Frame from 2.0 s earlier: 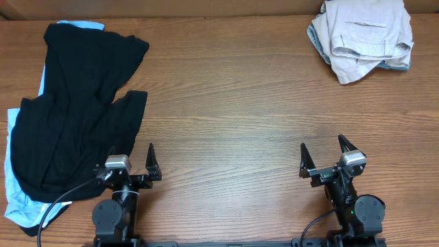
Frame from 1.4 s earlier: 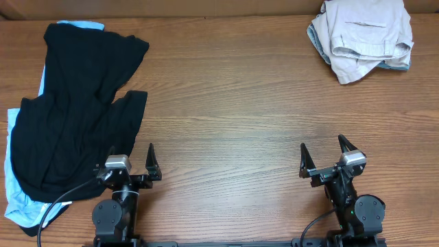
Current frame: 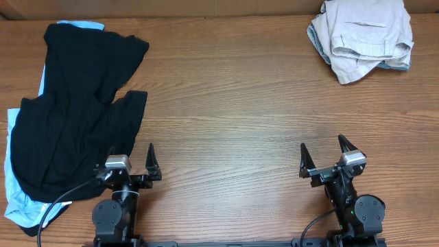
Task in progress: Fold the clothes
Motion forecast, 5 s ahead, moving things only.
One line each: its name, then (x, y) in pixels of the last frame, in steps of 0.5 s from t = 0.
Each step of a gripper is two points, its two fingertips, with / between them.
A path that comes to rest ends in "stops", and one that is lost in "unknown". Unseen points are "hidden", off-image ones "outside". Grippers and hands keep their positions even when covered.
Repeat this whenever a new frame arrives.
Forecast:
black t-shirt: (75, 113) (75, 113) (75, 113) (75, 113) (75, 113) (75, 113) (75, 113) (75, 113) (79, 112) (116, 87) (196, 84)
robot's left gripper: (114, 145)/(151, 144) (114, 145)/(151, 144) (114, 145)/(151, 144) (123, 147)/(159, 149) (110, 120)/(150, 121) (119, 88)/(155, 92) (131, 111)/(155, 112) (128, 121)/(149, 121) (146, 121)/(146, 121) (215, 58)/(215, 58) (298, 56)/(298, 56)
robot's right gripper: (303, 145)/(339, 137) (303, 145)/(339, 137) (303, 144)/(340, 136) (300, 146)/(337, 134) (312, 121)/(353, 108) (287, 90)/(319, 79) (278, 98)/(299, 93) (279, 101)/(300, 96) (283, 100)/(297, 97) (309, 92)/(322, 94) (350, 96)/(363, 103)

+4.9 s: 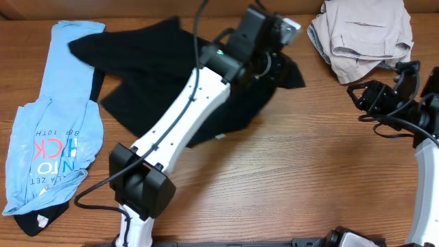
black t-shirt: (189, 82) (221, 91) (226, 93) (226, 93) (226, 93) (226, 93) (226, 93) (226, 93) (226, 93) (244, 101) (251, 107)
robot's left gripper: (287, 61)/(287, 61) (300, 28)/(330, 47) (182, 43)/(214, 46) (137, 52)/(170, 51) (133, 54)/(167, 54) (128, 62)/(163, 62) (125, 65)/(160, 66) (125, 68)/(160, 68) (125, 69)/(160, 69) (126, 73)/(161, 73) (124, 80)/(158, 77)
robot's right gripper: (348, 94)/(361, 100) (353, 98)/(369, 109) (307, 106)/(325, 110) (250, 132)/(267, 131) (252, 135)/(266, 134) (266, 141)/(281, 142) (283, 136)/(297, 140) (262, 137)/(270, 137) (282, 141)/(282, 141) (327, 146)/(327, 146) (338, 126)/(343, 128)

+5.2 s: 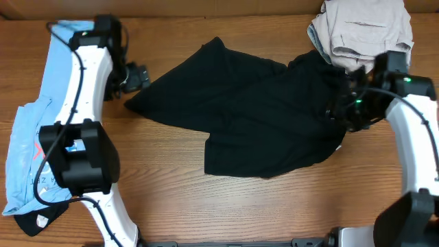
black t-shirt: (254, 110) (254, 110) (254, 110) (255, 110) (255, 110) (248, 107) (242, 104) (247, 102) (253, 91) stops
robot's left gripper: (114, 98)/(145, 89) (127, 112)/(142, 103) (135, 107)/(136, 107) (135, 107)/(136, 107) (139, 111)/(139, 111) (125, 71)/(125, 71) (121, 63)/(121, 63) (122, 66)/(123, 66) (130, 73)/(130, 73) (137, 71)/(137, 71) (135, 69)/(136, 69)
robot's right gripper: (319, 116)/(334, 121) (291, 121)/(308, 123) (277, 125)/(293, 124) (252, 154)/(267, 150) (263, 178)/(276, 176) (277, 175)/(291, 179) (275, 159)/(290, 164) (302, 158)/(302, 158) (336, 119)/(338, 120) (287, 120)/(299, 121) (242, 141)/(260, 133)

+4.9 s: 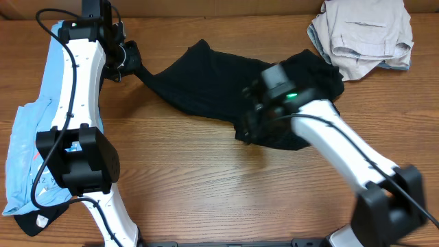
black t-shirt: (252, 94) (251, 93) (251, 93) (239, 81) (227, 71) (222, 109) (197, 69) (214, 25) (220, 36) (211, 60) (205, 87)
robot's left gripper: (136, 69)/(136, 69) (135, 69)/(135, 69) (134, 70)/(134, 70) (104, 39)/(104, 39) (64, 16)/(64, 16) outside outside outside (106, 54)/(107, 54) (105, 74)/(105, 74) (112, 137)/(112, 137)
robot's right gripper: (246, 133)/(264, 127) (240, 143)/(259, 133) (250, 137)/(250, 137) (323, 65)/(323, 65) (385, 51)/(385, 51) outside outside outside (322, 28)/(323, 28) (323, 61)/(323, 61) (324, 134)/(325, 134)

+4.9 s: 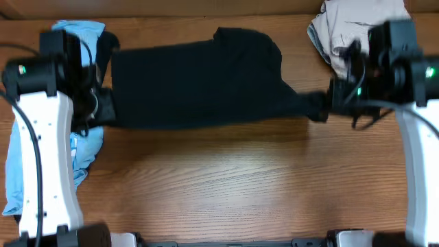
black t-shirt: (205, 83) (204, 102) (205, 111) (206, 107) (204, 106) (204, 106) (204, 106) (204, 106) (204, 106) (204, 106) (209, 110)
robot's left gripper: (109, 125)/(109, 125) (124, 168)/(124, 168) (115, 138)/(115, 138) (113, 131)/(113, 131) (113, 133)/(113, 133) (103, 134)/(113, 128) (74, 121)/(108, 106) (74, 117)/(109, 103) (75, 117)/(110, 102) stops
robot's right gripper: (326, 116)/(327, 116) (312, 160)/(312, 160) (296, 111)/(296, 111) (280, 104)/(280, 104) (280, 71)/(280, 71) (271, 84)/(289, 81) (284, 120)/(309, 120) (287, 126)/(287, 126) (282, 100)/(294, 97) (288, 116)/(314, 119) (306, 131)/(307, 131)

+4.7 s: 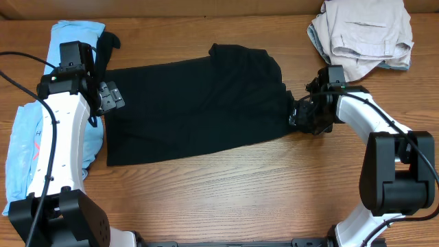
black t-shirt: (204, 106) (213, 113) (222, 119) (231, 119) (231, 119) (231, 119) (231, 119) (230, 119) (227, 119) stops
robot's left gripper: (77, 117)/(112, 103) (78, 119)/(113, 105) (78, 119)/(114, 108) (80, 111)/(117, 102) (103, 69)/(136, 69) (127, 65)/(152, 67) (137, 71)/(160, 74) (149, 73)/(150, 73) (138, 82)/(139, 82) (137, 68)/(137, 68) (138, 68)/(138, 68)
robot's right gripper: (290, 123)/(312, 126) (319, 148)/(319, 148) (322, 167)/(322, 167) (325, 142)/(356, 158) (318, 68)/(355, 69) (305, 77)/(338, 75) (309, 77)/(335, 75) (316, 66)/(328, 65) (292, 47)/(311, 46) (281, 67)/(301, 65) (285, 74)/(287, 74)

